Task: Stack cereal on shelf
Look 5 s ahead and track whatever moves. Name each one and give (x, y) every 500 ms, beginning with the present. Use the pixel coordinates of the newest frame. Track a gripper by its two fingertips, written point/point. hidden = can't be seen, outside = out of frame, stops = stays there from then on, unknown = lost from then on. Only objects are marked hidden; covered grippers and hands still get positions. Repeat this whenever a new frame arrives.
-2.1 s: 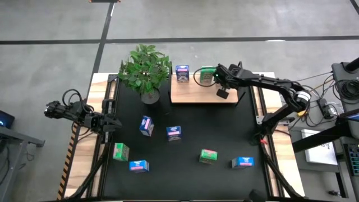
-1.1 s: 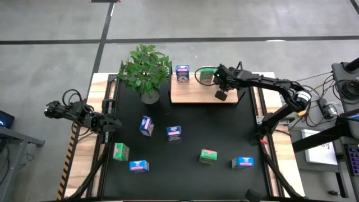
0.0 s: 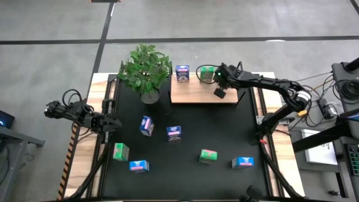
left gripper: (122, 125)/(122, 123) (122, 125)/(122, 123) (122, 125)/(122, 123) (122, 125)/(122, 123) (130, 127)/(130, 126) (139, 130)/(139, 128) (162, 135)/(162, 133) (173, 138)/(173, 132) (175, 139)/(174, 131) stops
right gripper: (220, 81)/(222, 79) (221, 81)/(222, 79) (222, 81)/(223, 79) (222, 81)/(223, 79) (216, 86)/(217, 84) (211, 90)/(211, 89) (208, 91)/(208, 90) (208, 91)/(208, 90) stops

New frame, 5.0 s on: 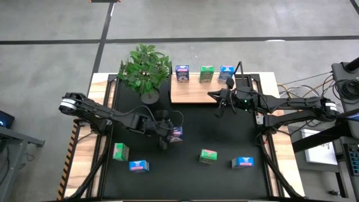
purple cereal box: (176, 134) (183, 117) (187, 95) (188, 95) (186, 93) stops
left gripper: (177, 139)/(177, 131) (184, 121)/(184, 113) (188, 98)/(186, 91) (190, 97)/(186, 91) (188, 95)/(184, 89) (190, 97)/(182, 88) (182, 113)/(178, 101) (167, 119)/(161, 106) (156, 113)/(150, 101) stops
right gripper: (207, 94)/(207, 93) (207, 94)/(207, 93) (207, 94)/(207, 93) (207, 94)/(207, 93) (207, 94)/(207, 93) (207, 96)/(207, 95) (202, 99)/(202, 98) (192, 95)/(190, 87) (188, 94)/(183, 82) (187, 95)/(182, 85) (187, 95)/(182, 86)

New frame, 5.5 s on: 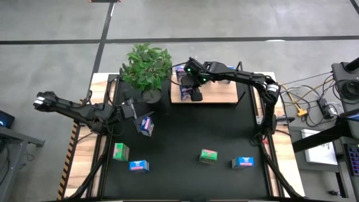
purple cereal box: (186, 91) (183, 84) stops
right gripper: (186, 94)/(183, 86) (183, 88)/(182, 80) (182, 88)/(182, 80) (183, 89)/(182, 79) (183, 89)/(183, 82) (184, 88)/(184, 84) (185, 88)/(185, 85) (184, 86)/(184, 84) (184, 87)/(184, 85) (184, 88)/(184, 86) (186, 89)/(186, 87)

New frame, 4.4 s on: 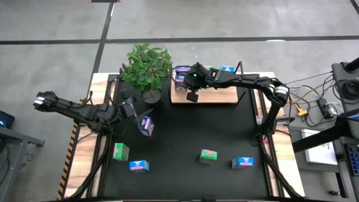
green cereal box: (208, 157) (208, 157) (208, 157) (208, 157) (208, 157) (208, 157) (208, 157) (207, 151) (206, 124) (204, 97) (204, 86)
right gripper: (184, 88)/(184, 85) (186, 89)/(186, 87) (189, 96)/(189, 93) (199, 125)/(200, 118) (209, 154)/(210, 144) (209, 161)/(211, 150) (206, 161)/(209, 151) (206, 155)/(208, 148) (206, 127)/(207, 120) (205, 100)/(206, 92) (204, 89)/(205, 81)

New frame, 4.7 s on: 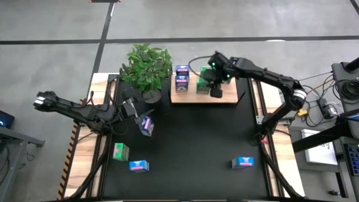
right gripper: (205, 89)/(205, 81) (204, 89)/(205, 81) (204, 89)/(205, 80) (204, 87)/(205, 77) (202, 87)/(204, 78) (202, 88)/(204, 80) (202, 87)/(203, 81) (200, 86)/(201, 82) (201, 86)/(202, 83) (203, 86)/(203, 83) (205, 93)/(205, 89)

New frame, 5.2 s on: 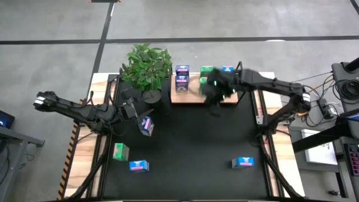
blue cereal box: (242, 163) (242, 163) (242, 163) (242, 163) (242, 163) (242, 163) (236, 159) (226, 128) (223, 97) (226, 84) (225, 85)
right gripper: (205, 95)/(206, 91) (220, 151)/(220, 144) (234, 164)/(233, 152) (238, 167)/(236, 155) (238, 168)/(238, 156) (238, 167)/(239, 158) (232, 163)/(234, 155) (223, 132)/(224, 124) (220, 100)/(221, 93) (225, 88)/(226, 80) (224, 88)/(224, 81)

